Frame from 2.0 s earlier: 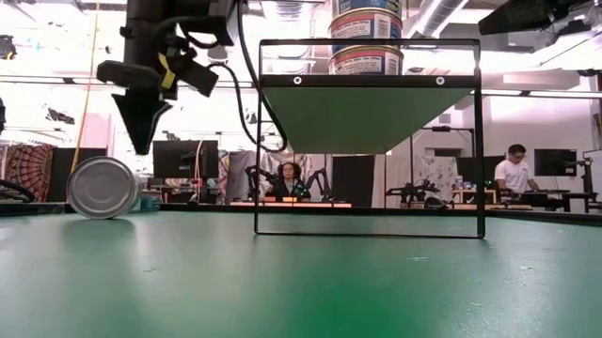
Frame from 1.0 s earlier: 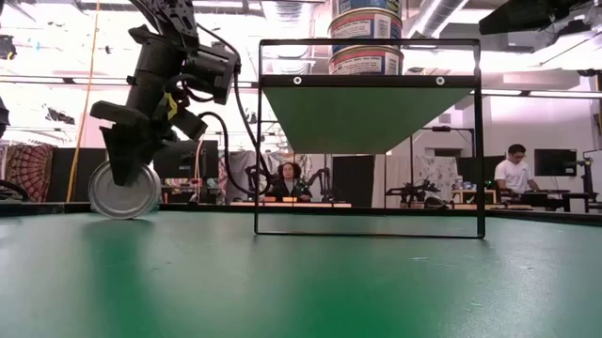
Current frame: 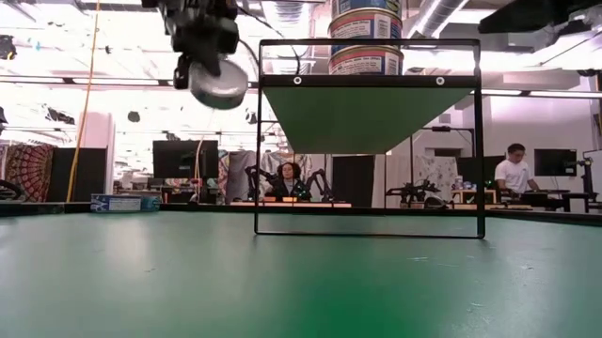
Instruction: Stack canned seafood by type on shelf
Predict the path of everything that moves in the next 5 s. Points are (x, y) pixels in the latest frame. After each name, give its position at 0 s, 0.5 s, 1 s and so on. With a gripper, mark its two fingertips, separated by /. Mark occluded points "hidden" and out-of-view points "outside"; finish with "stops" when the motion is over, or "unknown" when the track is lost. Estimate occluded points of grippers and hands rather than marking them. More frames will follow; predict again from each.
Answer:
wide silver seafood can: (218, 84) (268, 28) (286, 5) hidden hidden hidden hidden hidden hidden hidden (339, 69)
robot's left gripper: (213, 88)/(216, 75) (265, 37)/(265, 20) outside outside outside outside outside outside/(285, 8) (260, 35)/(263, 52) (256, 42)/(259, 64) (260, 46)/(261, 68)
robot's right gripper: (480, 25)/(477, 30) outside/(464, 7) outside outside outside outside outside outside/(370, 10) (352, 29)/(356, 45) (351, 43)/(357, 60) (340, 58)/(348, 75)

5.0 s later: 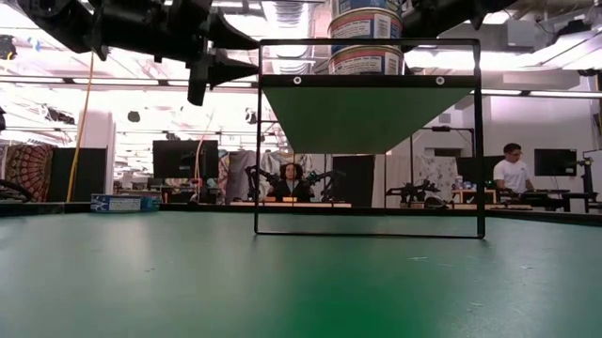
flat blue-label can: (116, 204) (116, 204) (116, 204) (116, 204) (116, 204) (116, 204) (116, 204) (116, 204) (121, 198) (142, 191) (173, 191)
robot's left gripper: (260, 46)/(261, 68) (263, 54)/(261, 74) (262, 65)/(258, 85) (262, 66)/(259, 83) (249, 84)/(249, 91) (193, 146)/(201, 151) (140, 177)/(146, 188) (121, 189)/(122, 196) (116, 207)/(116, 207) (146, 176)/(146, 176) (205, 145)/(212, 147)
robot's right gripper: (340, 58)/(348, 75) (341, 59)/(355, 87) (348, 54)/(365, 83) (357, 50)/(374, 79) (380, 20)/(393, 50) (401, 8)/(410, 27) (403, 0)/(411, 16) outside/(412, 14) outside/(412, 7) outside/(410, 6) outside/(409, 5)

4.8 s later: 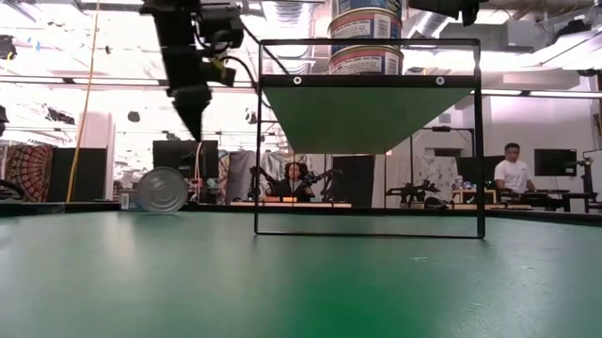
flat blue-label can: (163, 191) (188, 192) (185, 192) (210, 159) (279, 29) hidden hidden hidden hidden hidden hidden
robot's left gripper: (195, 138)/(197, 141) (198, 175)/(207, 176) (193, 183)/(197, 184) (213, 152)/(216, 150) (271, 35)/(275, 23) (316, 12)/outside (332, 27)/(334, 12) (337, 36)/(340, 21) (342, 36)/(346, 21) (339, 47)/(344, 33) (341, 45)/(346, 29)
robot's right gripper: outside/(409, 4) outside/(409, 7) outside/(409, 9) outside/(413, 9) (424, 1)/(427, 21) (424, 0)/(427, 20) outside/(426, 18) stops

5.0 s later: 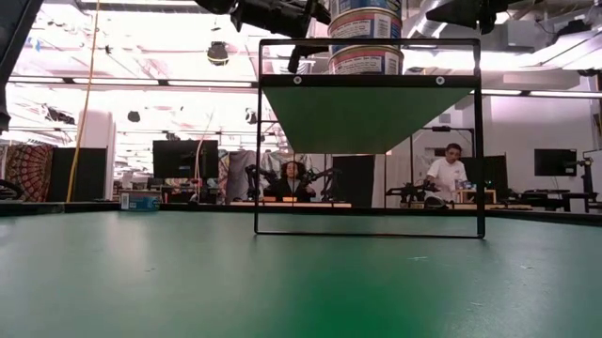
blue-label can with gold ends: (139, 201) (139, 201) (139, 201) (139, 201) (139, 201) (139, 201) (139, 201) (128, 196) (117, 190) (122, 191) (128, 191)
robot's left gripper: (341, 45)/(346, 29) (338, 51)/(348, 26) (327, 52)/(338, 33) (243, 91)/(252, 92) (178, 150)/(182, 161) (152, 174)/(156, 184) (136, 190)/(136, 197) (109, 202)/(109, 202) (122, 181)/(122, 181) (162, 145)/(162, 151) (151, 165)/(156, 169)

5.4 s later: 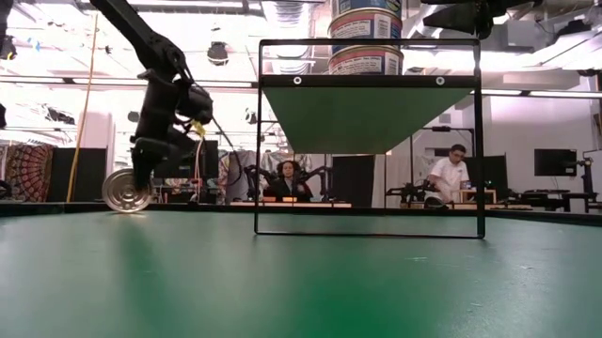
blue-label can with gold ends: (127, 191) (126, 183) (174, 138) (216, 48) hidden hidden hidden hidden hidden hidden hidden
robot's left gripper: (136, 181)/(138, 186) (117, 182)/(117, 184) (180, 138)/(183, 122) (217, 56)/(217, 31) (256, 22)/outside outside outside outside outside outside outside

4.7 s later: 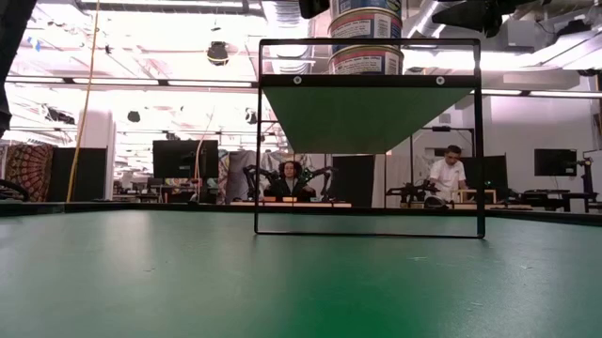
robot's left gripper: outside outside outside outside outside outside outside outside outside (8, 172)/outside (155, 160)/(137, 181)
robot's right gripper: outside/(432, 19) outside/(432, 19) outside/(432, 19) outside/(432, 19) outside/(432, 19) outside/(432, 21) (432, 4)/(433, 26) (440, 20)/(439, 40) (455, 25)/(455, 48) (448, 21)/(448, 44) (447, 19)/(447, 42)

